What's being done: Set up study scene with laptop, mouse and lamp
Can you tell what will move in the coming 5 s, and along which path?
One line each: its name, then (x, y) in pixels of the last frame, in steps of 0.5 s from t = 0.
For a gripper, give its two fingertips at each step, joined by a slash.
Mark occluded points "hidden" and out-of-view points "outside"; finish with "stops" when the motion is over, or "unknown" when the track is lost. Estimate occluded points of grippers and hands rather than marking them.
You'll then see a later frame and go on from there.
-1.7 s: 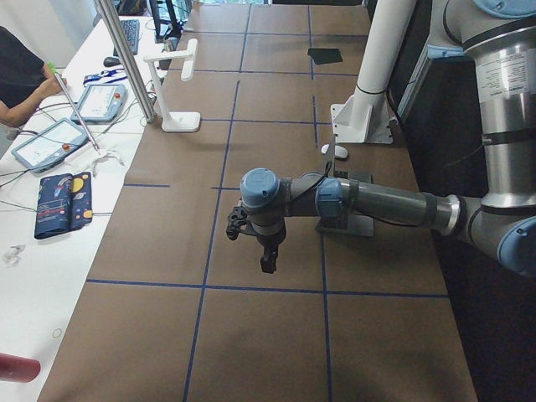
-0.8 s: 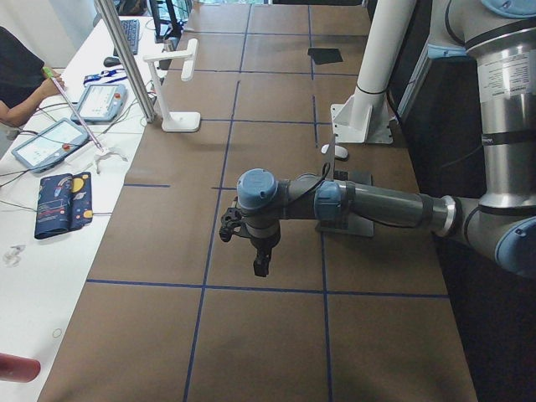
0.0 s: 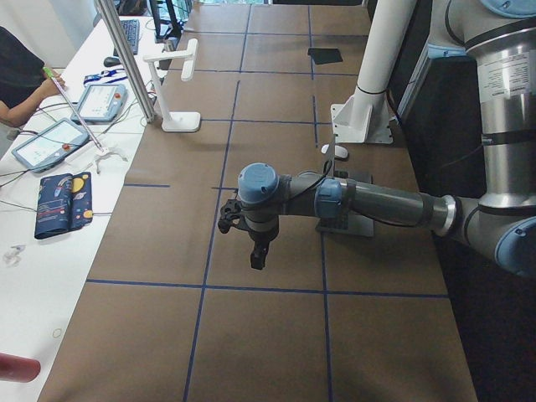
grey laptop: (342, 199) (342, 199) (342, 199) (342, 199) (342, 199) (342, 199) (342, 199) (342, 199) (342, 199) (342, 199) (323, 198)
robot's left gripper: (262, 257)/(269, 229) (275, 225)/(272, 199) (300, 193)/(290, 171) (320, 171)/(303, 155) (334, 162)/(313, 149) (337, 162)/(314, 152) (345, 166)/(322, 158) (344, 167)/(320, 161) (342, 171)/(319, 165) (338, 173)/(319, 168) (317, 163)/(315, 162)

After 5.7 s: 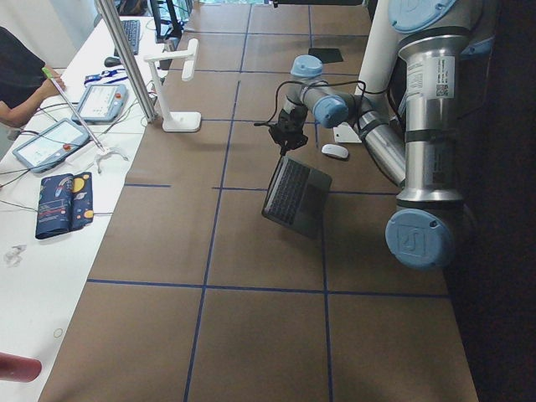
grey laptop: (296, 195) (281, 173) (267, 152) (252, 130) (251, 129) (251, 129) (248, 129) (245, 130) (241, 130) stops
robot's left gripper: (284, 155)/(282, 155) (255, 136)/(253, 135) (239, 113)/(238, 113) (238, 98)/(236, 98) (239, 96)/(238, 96) (236, 100)/(235, 100) (236, 98)/(234, 98) (231, 98)/(230, 98) (227, 99)/(225, 99) (227, 101)/(220, 98) (237, 95)/(218, 87)

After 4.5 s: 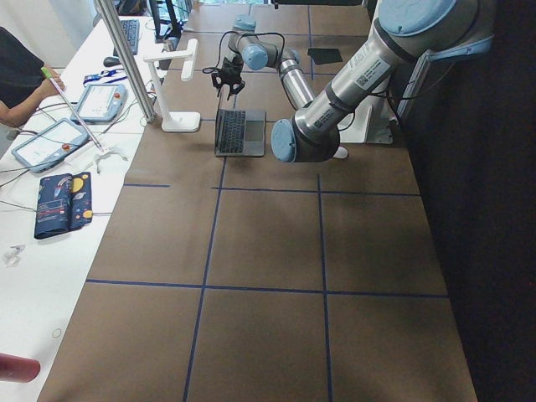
black mouse pad: (325, 55) (325, 55) (325, 55) (325, 55) (325, 55) (325, 55) (325, 55) (325, 55) (324, 56) (311, 64) (278, 83)
robot's left gripper: (227, 101)/(220, 98) (238, 95)/(219, 87) (248, 93)/(229, 84) (260, 94)/(241, 84) (272, 100)/(254, 89) (285, 105)/(269, 92) (293, 103)/(278, 89) stops
robot's right gripper: (278, 9)/(274, 3) (277, 9)/(274, 4) (276, 11)/(276, 6) (280, 22)/(282, 17) (292, 40)/(296, 35) (304, 48)/(307, 43) (311, 52)/(313, 46) (313, 53)/(314, 50) (310, 56)/(310, 56) (292, 62)/(292, 62) (262, 72)/(262, 72)

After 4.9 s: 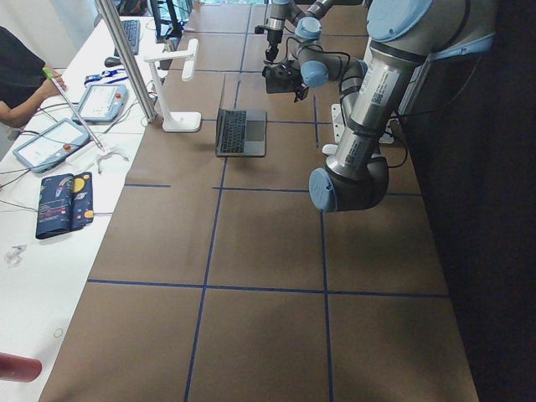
black mouse pad: (281, 82) (269, 86) (256, 89) (243, 93) stops
robot's left gripper: (294, 101)/(280, 87) (295, 103)/(280, 88) (295, 105)/(281, 90) (301, 123)/(291, 107) (315, 141)/(313, 125) (331, 147)/(333, 132) (333, 149)/(337, 135) (333, 155)/(339, 141) stops
robot's right gripper: (271, 69)/(271, 69) (242, 78)/(242, 78) (233, 81)/(233, 81) (234, 77)/(240, 75) (236, 67)/(244, 66) (239, 62)/(247, 61) (241, 57)/(249, 56) (241, 47)/(249, 47) stops

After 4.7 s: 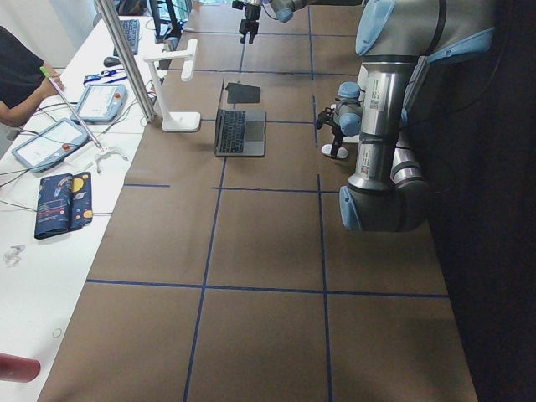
white mouse: (334, 152) (333, 148) (332, 144) (326, 136) (313, 119) (299, 103) (283, 94) (267, 85) (252, 80) (242, 81) (239, 85)
robot's left gripper: (334, 158)/(339, 145) (333, 156)/(338, 144) (332, 155)/(335, 146) (324, 142)/(328, 133) (313, 122)/(316, 112) (298, 109)/(300, 100) (279, 95)/(281, 86) (262, 88)/(264, 79) (251, 86)/(252, 78) (242, 88)/(243, 80) (237, 93)/(237, 85)
robot's right gripper: (243, 44)/(251, 45) (243, 45)/(251, 45) (243, 45)/(251, 45) (243, 44)/(251, 44) (245, 33)/(253, 34) (249, 25)/(255, 25) (250, 24)/(257, 25) (251, 26)/(257, 26) (251, 28)/(257, 27) stops

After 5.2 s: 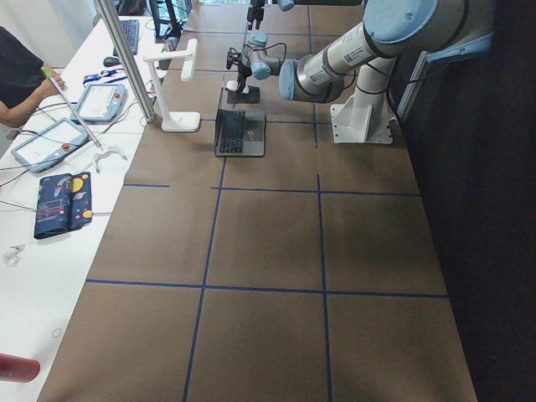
robot's left gripper: (238, 93)/(238, 85) (240, 93)/(240, 84) (242, 93)/(243, 84) (243, 92)/(244, 80) (244, 78)/(245, 64) (252, 69)/(253, 55) (255, 77)/(258, 62) (249, 99)/(255, 83) (227, 129)/(237, 113) (201, 181)/(216, 163) (209, 247)/(222, 222)
robot's right gripper: (251, 31)/(258, 30) (251, 31)/(258, 30) (251, 31)/(258, 30) (252, 31)/(258, 30) (251, 30)/(258, 30) (250, 23)/(257, 23) (255, 16)/(260, 15) (264, 14)/(265, 10) outside stops

